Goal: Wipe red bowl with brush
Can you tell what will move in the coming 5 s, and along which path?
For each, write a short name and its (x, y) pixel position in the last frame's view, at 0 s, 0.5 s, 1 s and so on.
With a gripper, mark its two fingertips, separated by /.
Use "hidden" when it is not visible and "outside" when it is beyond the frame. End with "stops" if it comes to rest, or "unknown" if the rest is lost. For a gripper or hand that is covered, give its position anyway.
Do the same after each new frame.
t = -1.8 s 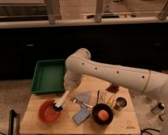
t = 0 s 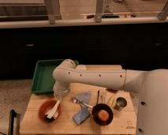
white dish brush with black bristles: (53, 111) (53, 112) (53, 110) (54, 110) (54, 110) (55, 108) (52, 106) (47, 109) (48, 112) (53, 110) (51, 110)
robot's right gripper: (59, 103)/(58, 103) (58, 104)/(57, 104) (60, 103)/(59, 102) (60, 102)/(59, 102) (62, 104)/(61, 104) (62, 103)/(61, 102) (60, 99)/(59, 98) (53, 100)/(52, 100) (53, 104)/(52, 104) (62, 103)/(61, 102) (59, 96)/(58, 95)

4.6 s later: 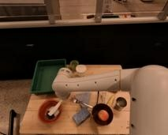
white dish brush with black bristles: (54, 110) (50, 110) (46, 111) (45, 113) (50, 108) (51, 106) (49, 109) (51, 110) (55, 106) (50, 106) (49, 106)
robot's right gripper: (62, 102)/(61, 101) (57, 95)/(57, 95) (50, 98)/(49, 97) (51, 104)/(50, 103) (59, 101)/(58, 101) (57, 96)/(56, 96) (51, 100)/(49, 99) (57, 102)/(56, 102) (61, 98)/(60, 97) (55, 97)/(54, 96) (52, 101)/(51, 101)

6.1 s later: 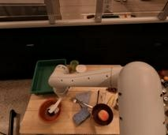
robot's right gripper: (62, 100)/(61, 100) (59, 99)/(58, 99) stops

